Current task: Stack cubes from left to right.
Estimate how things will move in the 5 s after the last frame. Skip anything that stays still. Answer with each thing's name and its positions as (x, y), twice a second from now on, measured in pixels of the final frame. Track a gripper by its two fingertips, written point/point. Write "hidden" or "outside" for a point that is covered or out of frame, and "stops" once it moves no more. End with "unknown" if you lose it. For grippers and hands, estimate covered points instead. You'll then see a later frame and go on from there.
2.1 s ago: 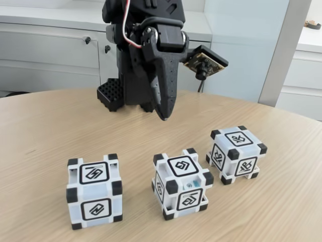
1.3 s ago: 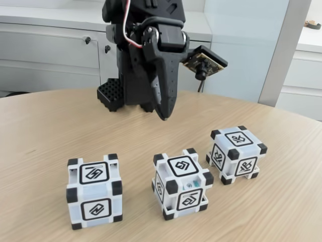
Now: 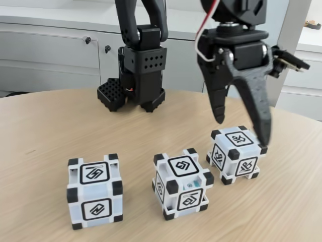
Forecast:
white cube with crossed symbol: (236, 154) (236, 154) (234, 146) (244, 123) (175, 115) (118, 112) (89, 125) (86, 138) (87, 144) (88, 146) (89, 149)
black robot gripper: (265, 146)/(220, 123) (272, 165)/(216, 130) (252, 163)/(221, 132) (267, 128)/(230, 109) (193, 116)/(163, 103) (127, 119)/(121, 103) (95, 135)/(98, 115) (91, 150)/(95, 126) (112, 161)/(109, 133) (150, 173)/(133, 138) (188, 185)/(157, 143)

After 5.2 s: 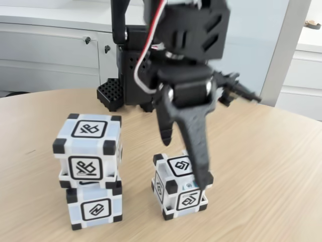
white cube with crossed symbol: (89, 150) (89, 150) (89, 150) (89, 150) (92, 149) (97, 146) (98, 150) (100, 153) stops
white cube with teal patches: (182, 184) (180, 176) (176, 142) (138, 93) (93, 87) (101, 90) (101, 99) (102, 108) (102, 114) stops
black robot gripper: (203, 190)/(167, 145) (194, 188)/(169, 152) (186, 151)/(166, 128) (145, 92)/(134, 82) (94, 87)/(100, 77) (106, 87)/(110, 77) (132, 78)/(133, 69) (159, 69)/(155, 62) (171, 76)/(166, 70) (164, 107)/(160, 103) (159, 127)/(156, 122)

